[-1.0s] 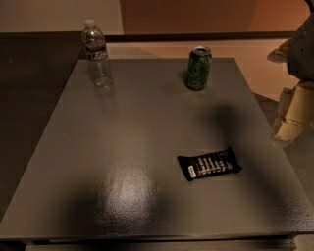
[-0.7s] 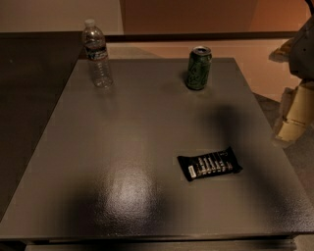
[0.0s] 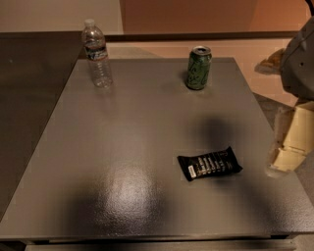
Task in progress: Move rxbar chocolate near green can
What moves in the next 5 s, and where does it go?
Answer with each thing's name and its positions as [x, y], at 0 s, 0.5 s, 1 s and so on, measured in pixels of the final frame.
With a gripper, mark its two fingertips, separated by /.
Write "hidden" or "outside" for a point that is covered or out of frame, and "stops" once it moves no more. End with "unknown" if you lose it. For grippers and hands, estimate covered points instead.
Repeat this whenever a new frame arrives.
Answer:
black rxbar chocolate bar: [210, 164] [210, 164] [210, 164] [210, 164] [210, 164] [210, 164] [210, 164] [209, 164] [208, 165] [212, 163] [215, 151]
robot gripper: [256, 69]/[273, 174] [246, 89]/[265, 202] [236, 106]/[255, 215] [232, 113]/[249, 210] [230, 119]/[242, 208] [223, 125]/[235, 211] [216, 131]/[227, 207] [213, 143]/[220, 190] [213, 150]/[216, 171] [216, 145]/[219, 154] [218, 131]/[220, 136]

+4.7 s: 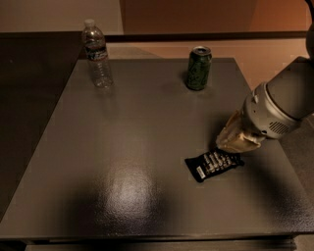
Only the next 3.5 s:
black rxbar chocolate bar: [214, 163] [216, 145] [216, 128] [215, 112] [215, 102] [214, 97] [214, 94] [213, 92]
robot gripper: [217, 143]/[219, 147] [218, 125]/[221, 130] [219, 109]/[222, 113] [219, 94]/[222, 98] [219, 86]/[222, 89] [219, 81]/[222, 84] [219, 78]/[221, 82] [219, 77]/[221, 80]

